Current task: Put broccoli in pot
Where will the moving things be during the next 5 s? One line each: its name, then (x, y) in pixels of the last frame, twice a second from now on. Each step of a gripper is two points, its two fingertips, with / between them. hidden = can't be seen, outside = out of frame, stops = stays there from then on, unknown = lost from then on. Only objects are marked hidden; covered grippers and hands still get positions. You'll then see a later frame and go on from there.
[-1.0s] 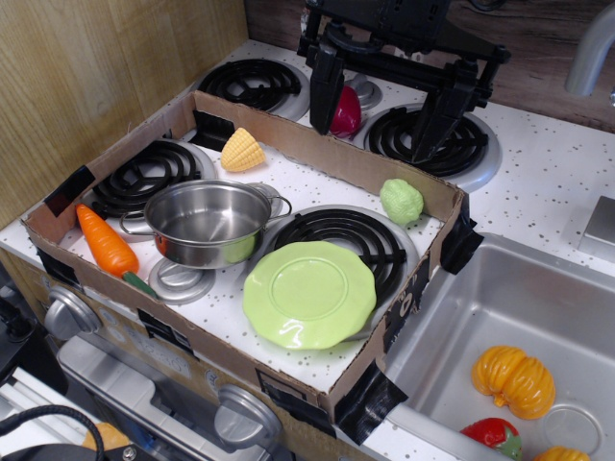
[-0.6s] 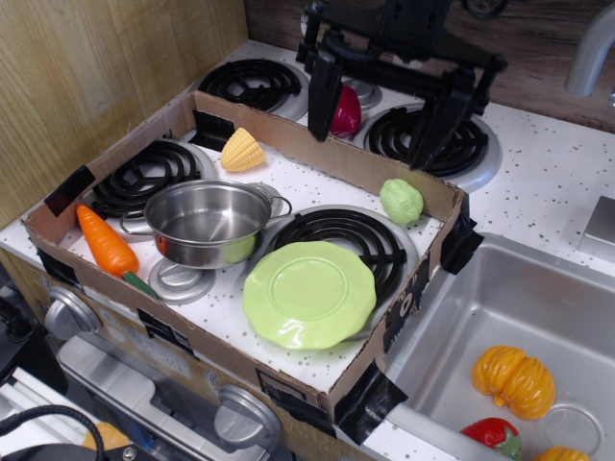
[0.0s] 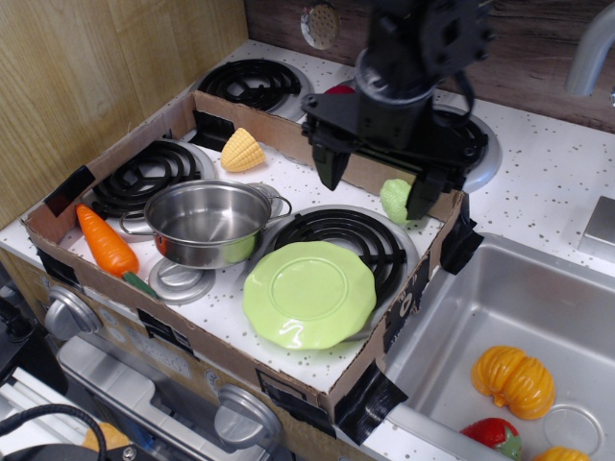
green toy broccoli: (402, 202) (402, 202) (402, 202) (402, 202) (402, 202) (402, 202) (404, 204) (389, 182) (355, 138) (285, 178) (235, 210)
black robot gripper: (330, 189)/(412, 219) (340, 182)/(405, 211) (352, 143)/(411, 167) (357, 171)/(419, 191) (358, 181)/(421, 203) (363, 194)/(421, 212) (377, 209)/(425, 224) (366, 186)/(408, 200) (329, 142)/(375, 159) (252, 160)/(297, 181) (189, 157)/(237, 184)

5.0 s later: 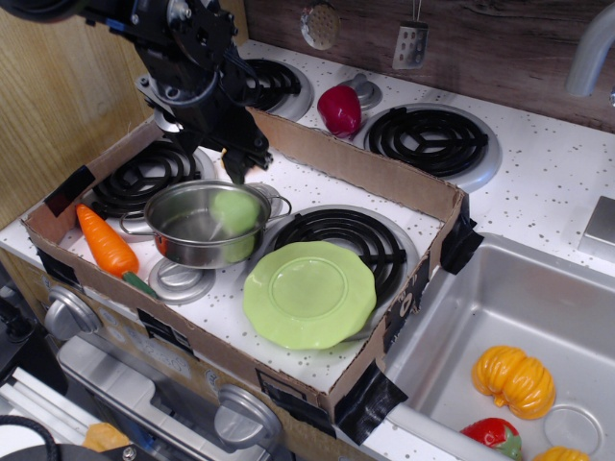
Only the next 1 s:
black robot gripper: (189, 157)/(237, 184) (209, 176)/(265, 207) (214, 178)/(272, 209)

